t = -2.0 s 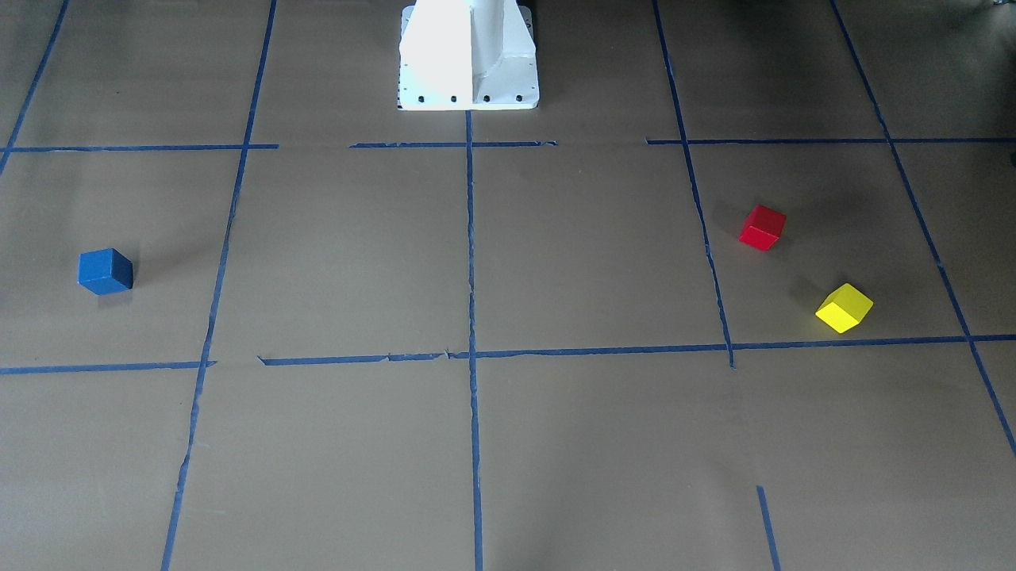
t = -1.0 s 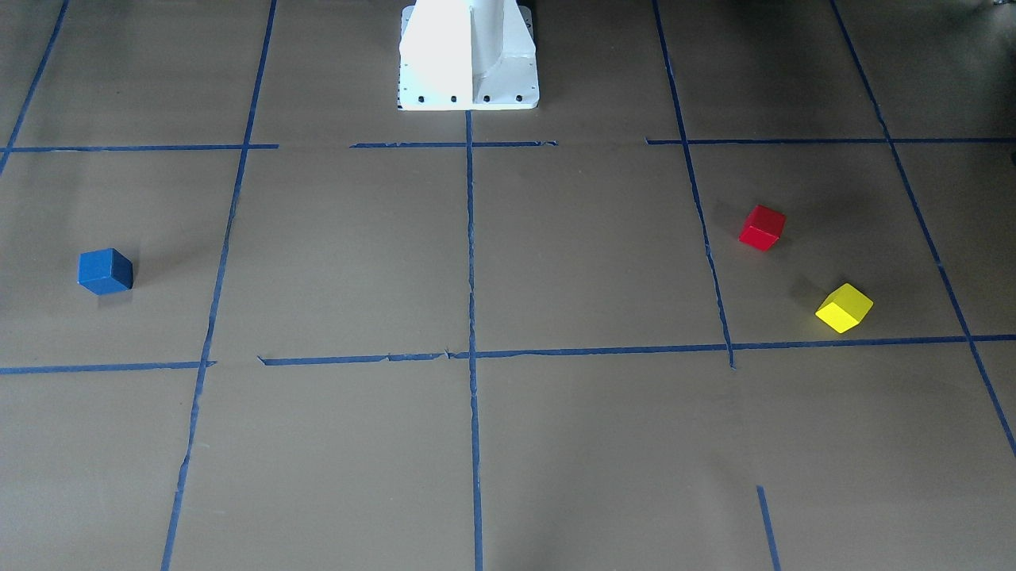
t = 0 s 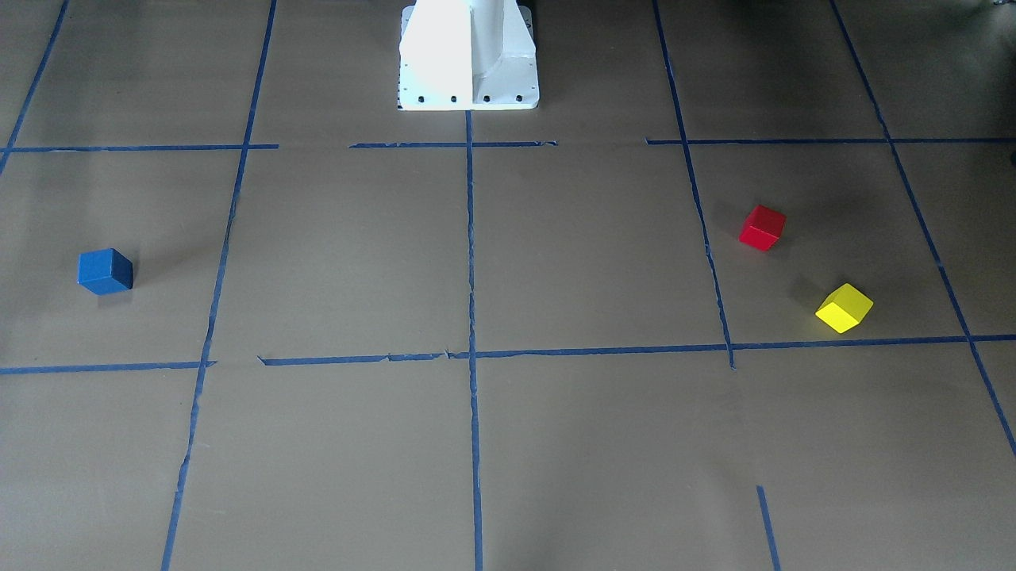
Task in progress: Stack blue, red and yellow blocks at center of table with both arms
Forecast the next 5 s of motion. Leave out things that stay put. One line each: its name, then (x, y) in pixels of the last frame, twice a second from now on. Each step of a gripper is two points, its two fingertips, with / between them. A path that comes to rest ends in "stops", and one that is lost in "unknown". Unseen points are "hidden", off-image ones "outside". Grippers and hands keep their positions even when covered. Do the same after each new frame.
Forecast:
blue block: (105, 271) (105, 271) (105, 271) (105, 271) (138, 269) (238, 261) (338, 254) (392, 253) (446, 252) (468, 252) (470, 252)
robot's right gripper: outside (71, 226)/(9, 246) (111, 249)/(51, 268) (132, 259)/(75, 276) (132, 270)/(93, 281) (177, 272)/(144, 282) (358, 253)/(326, 261) (461, 244)/(429, 246) (481, 255)/(449, 255) (488, 253)/(456, 254) (497, 249)/(448, 253)

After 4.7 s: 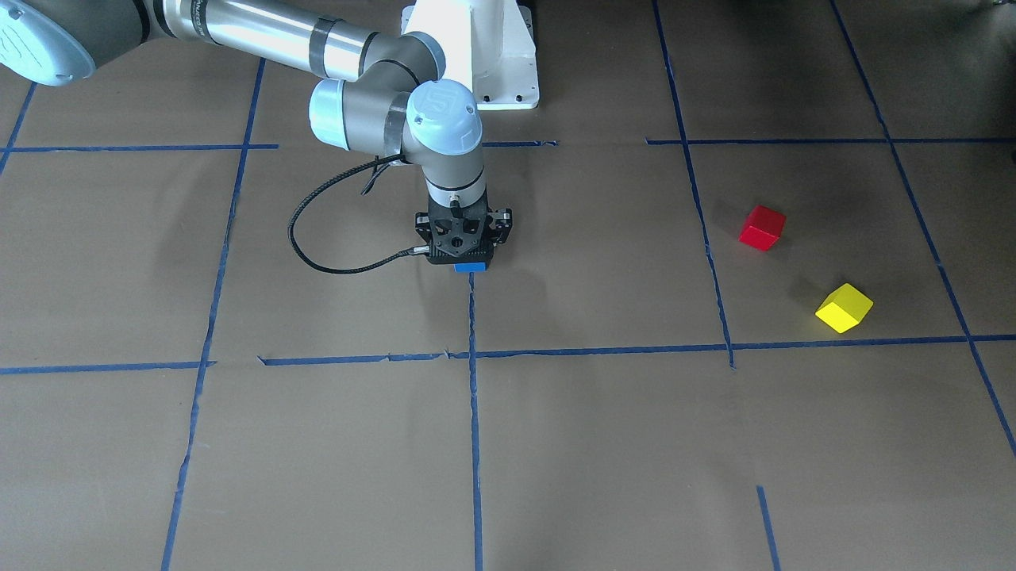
red block: (762, 227) (762, 227) (762, 227) (762, 227) (762, 227) (762, 227) (762, 227) (760, 227) (759, 227) (692, 244) (612, 240)
robot's left gripper: outside/(1014, 159) outside/(1014, 158) outside/(969, 172) (879, 220)/(828, 195) (820, 235)/(772, 207) (793, 233)/(745, 207) (789, 233)/(742, 210) (784, 238)/(739, 216) (769, 237)/(741, 224) (705, 253)/(675, 241) (593, 235)/(560, 228)
robot's right gripper: (488, 253)/(457, 255) (501, 246)/(446, 250) (435, 237)/(373, 241) (324, 228)/(260, 240) (305, 230)/(242, 243) (306, 231)/(242, 244) (306, 231)/(242, 244) (306, 230)/(242, 243) (304, 231)/(240, 244) (280, 239)/(215, 250) (220, 243)/(154, 257)

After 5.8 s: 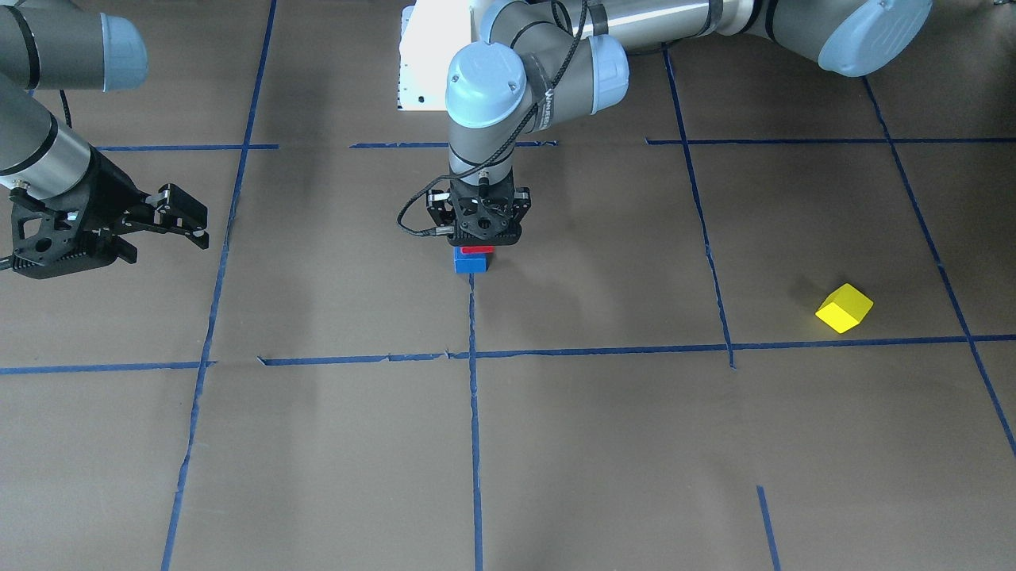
robot's left gripper: (492, 237)/(458, 238) (487, 240)/(453, 242) (487, 241)/(453, 243) (486, 242)/(452, 243) (485, 243)/(452, 244) (488, 241)/(447, 242) (486, 230)/(427, 230) (580, 225)/(516, 218) (770, 255)/(706, 237) (874, 309)/(816, 280) (885, 322)/(831, 294)

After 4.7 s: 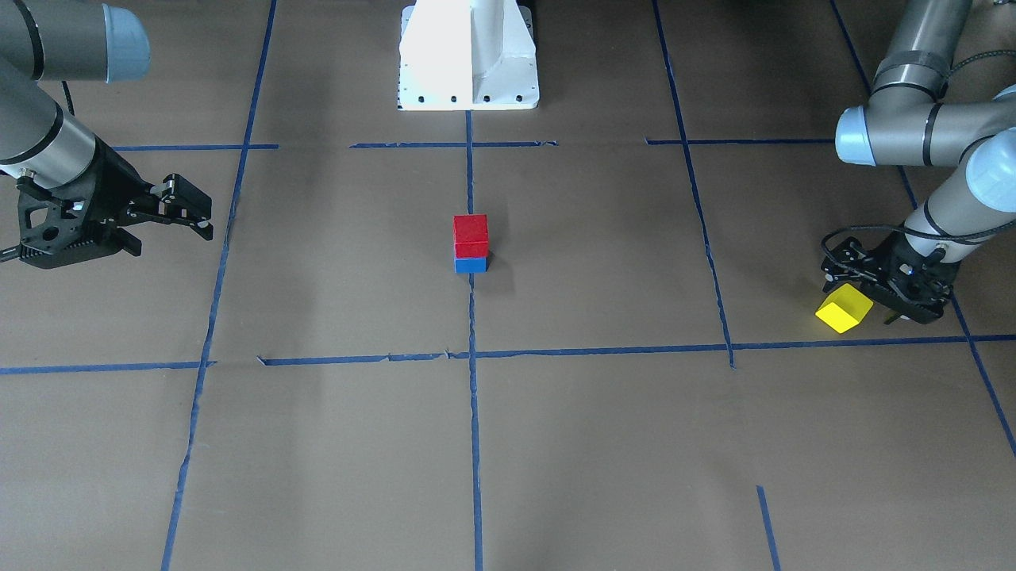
yellow block: (843, 308) (843, 308) (843, 308) (843, 308) (742, 280) (640, 252) (574, 234) (524, 221) (475, 207) (460, 209) (463, 215)
robot's left gripper: (884, 318)/(828, 290) (883, 322)/(830, 294) (877, 322)/(825, 294) (863, 320)/(815, 293) (827, 316)/(798, 300) (684, 277)/(653, 268) (544, 212)/(509, 210) (495, 194)/(459, 193) (476, 209)/(440, 210) (475, 219)/(439, 220) (480, 222)/(444, 224)
robot's right gripper: (209, 235)/(143, 251) (213, 234)/(148, 250) (214, 236)/(149, 251) (216, 235)/(151, 251) (217, 235)/(153, 251) (217, 235)/(152, 251) (203, 236)/(138, 253) (166, 240)/(99, 257) stops

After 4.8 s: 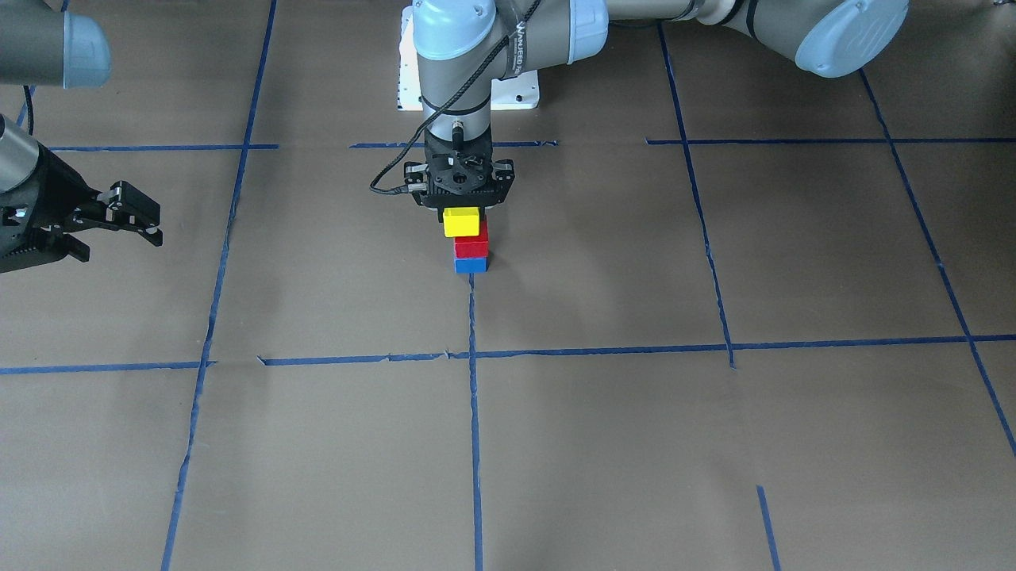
robot's left gripper: (478, 221)/(442, 223) (481, 223)/(446, 225) (484, 225)/(449, 227) (489, 229)/(453, 231) (488, 229)/(452, 231) (487, 228)/(452, 231) (487, 228)/(452, 230) (487, 228)/(451, 230) (497, 221)/(436, 224) (531, 204)/(466, 203) (688, 197)/(622, 184)
robot's right gripper: (158, 242)/(91, 257) (158, 241)/(91, 257) (157, 241)/(90, 256) (158, 241)/(91, 256) (158, 241)/(91, 256) (158, 241)/(91, 256) (158, 242)/(92, 257) (158, 242)/(91, 257) (158, 242)/(91, 257) (147, 243)/(80, 258) (68, 243)/outside

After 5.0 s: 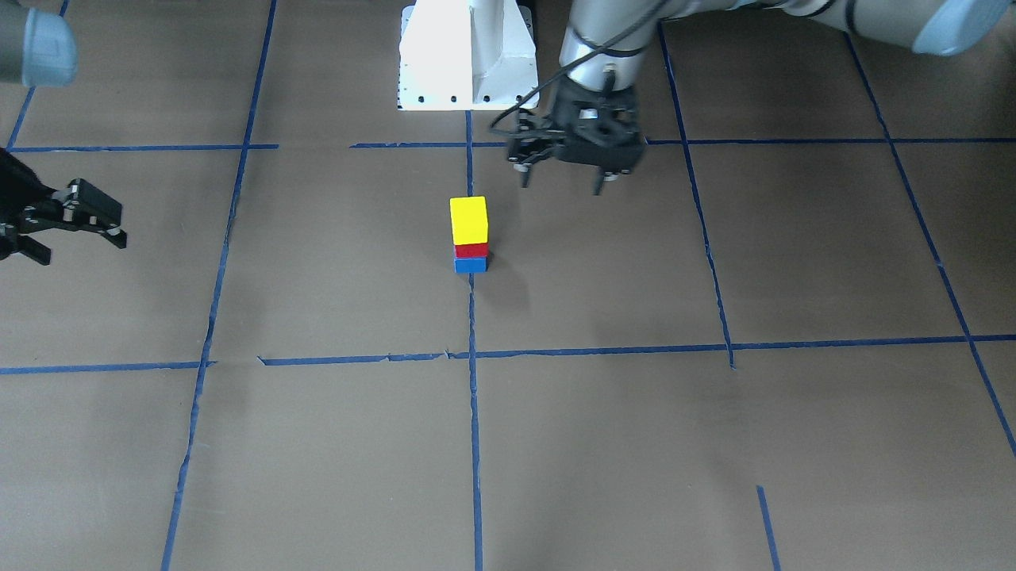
robot's left gripper: (688, 197)/(622, 184) (905, 204)/(837, 183) outside/(1008, 179) outside outside outside outside outside outside outside outside
robot's right gripper: (68, 243)/outside outside outside outside outside outside outside outside outside outside outside

